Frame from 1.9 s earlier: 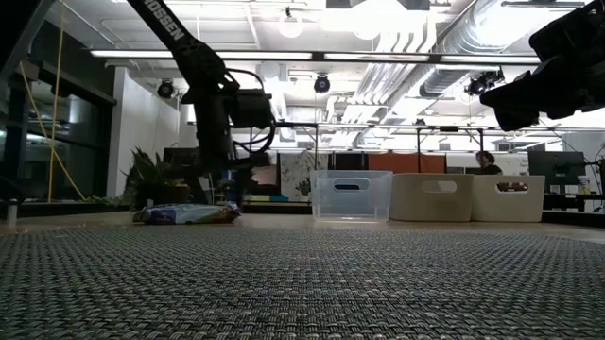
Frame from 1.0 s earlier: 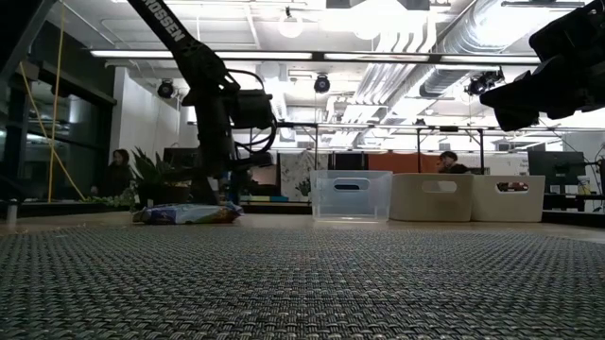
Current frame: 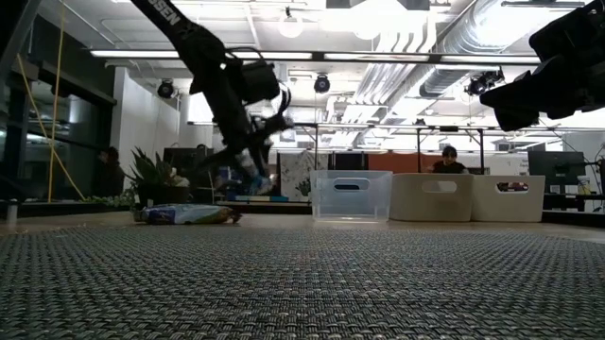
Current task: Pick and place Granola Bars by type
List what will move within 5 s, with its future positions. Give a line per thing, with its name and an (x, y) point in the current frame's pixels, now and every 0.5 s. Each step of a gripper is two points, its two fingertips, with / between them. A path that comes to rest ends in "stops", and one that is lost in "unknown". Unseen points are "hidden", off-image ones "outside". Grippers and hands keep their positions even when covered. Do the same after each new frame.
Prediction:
blue granola bar: (255, 186) (291, 125) (326, 63) (341, 76) (342, 131) (347, 158) (349, 175) (356, 209) stops
robot's left gripper: (261, 189)/(267, 186) (324, 82)/(325, 74) (346, 28)/(346, 20) (336, 86)/(339, 80) (345, 137)/(349, 132) (345, 159)/(350, 156) (346, 177)/(357, 173) (357, 165)/(377, 151) (357, 140)/(374, 124) (353, 99)/(367, 82) (329, 36)/(339, 15)

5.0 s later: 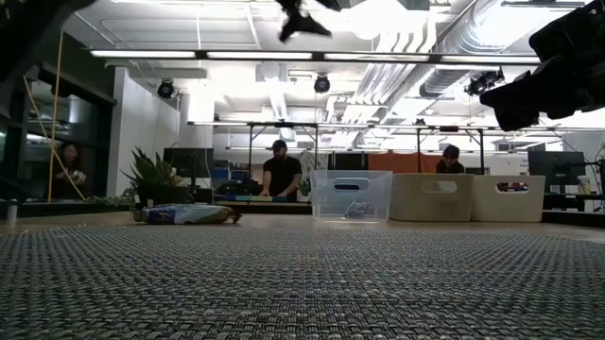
blue and brown granola bar: (187, 214) (187, 214) (187, 214) (187, 214) (187, 214) (187, 214) (187, 214) (187, 214) (187, 214) (185, 214) (188, 197)
robot's left gripper: (329, 36)/(339, 15) (251, 4)/outside (206, 3)/outside (187, 76)/(195, 56) (161, 171)/(164, 163) (168, 202)/(172, 204) (171, 224)/(177, 230) (169, 229)/(176, 233) (169, 230)/(175, 233) (169, 232)/(173, 233) (174, 210)/(176, 208)

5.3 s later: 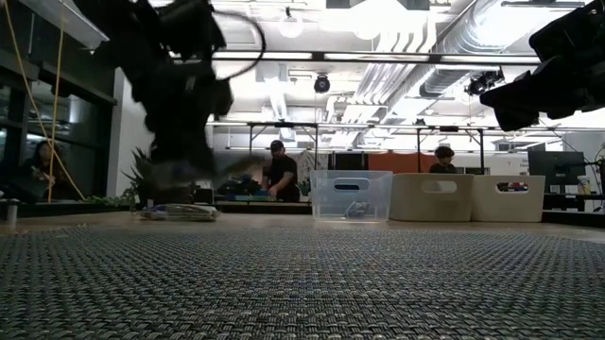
blue and brown granola bar: (200, 172) (267, 51) hidden hidden (338, 82) (342, 124) (339, 175) (339, 202) (342, 209) stops
robot's left gripper: (208, 178)/(210, 173) (286, 42)/(284, 31) outside outside (340, 38)/(345, 34) (342, 130)/(348, 128) (332, 176)/(339, 175) (336, 192)/(346, 190) (345, 189)/(364, 182) (354, 157)/(370, 148) (366, 66)/(375, 51)

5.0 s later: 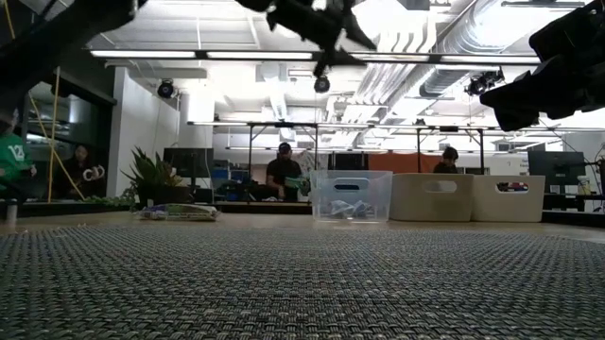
robot's left gripper: (366, 66)/(375, 51) (320, 13)/outside (256, 9)/outside outside (188, 63)/(190, 51) (180, 153)/(180, 146) (190, 167)/(179, 163) (193, 186)/(180, 187) (192, 214)/(178, 220) (189, 223)/(174, 227) (184, 229)/(170, 232)

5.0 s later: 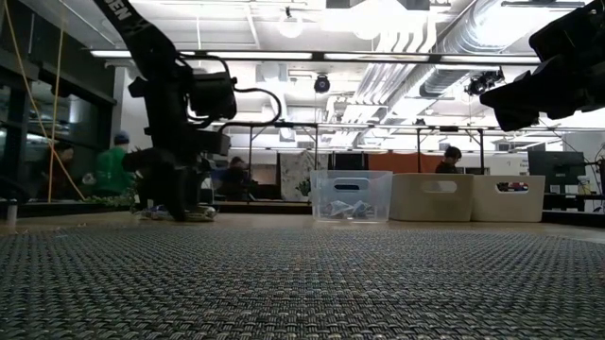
white and green granola bar: (177, 212) (176, 212) (208, 202) (270, 133) (322, 43) (326, 81) (329, 119) (332, 155) (336, 181) (336, 183) (338, 210)
robot's left gripper: (184, 229)/(170, 232) (180, 231)/(173, 233) (217, 207)/(213, 208) (284, 141)/(283, 139) (341, 7)/outside outside (353, 83)/(356, 76) (332, 162)/(338, 157) (337, 181)/(344, 177) (338, 182)/(345, 177) (338, 192)/(351, 183)

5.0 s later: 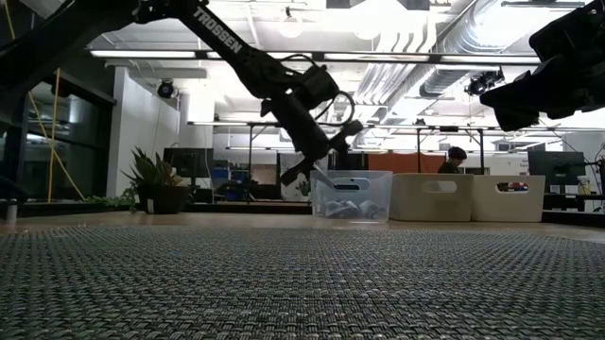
robot's left gripper: (338, 192)/(351, 183) (371, 149)/(382, 137) (407, 64)/(408, 62) outside outside (194, 1)/(194, 1) (154, 20)/(154, 20) (135, 30)/(135, 30) (122, 50)/(122, 50) (141, 53)/(141, 53) (149, 74)/(149, 74)

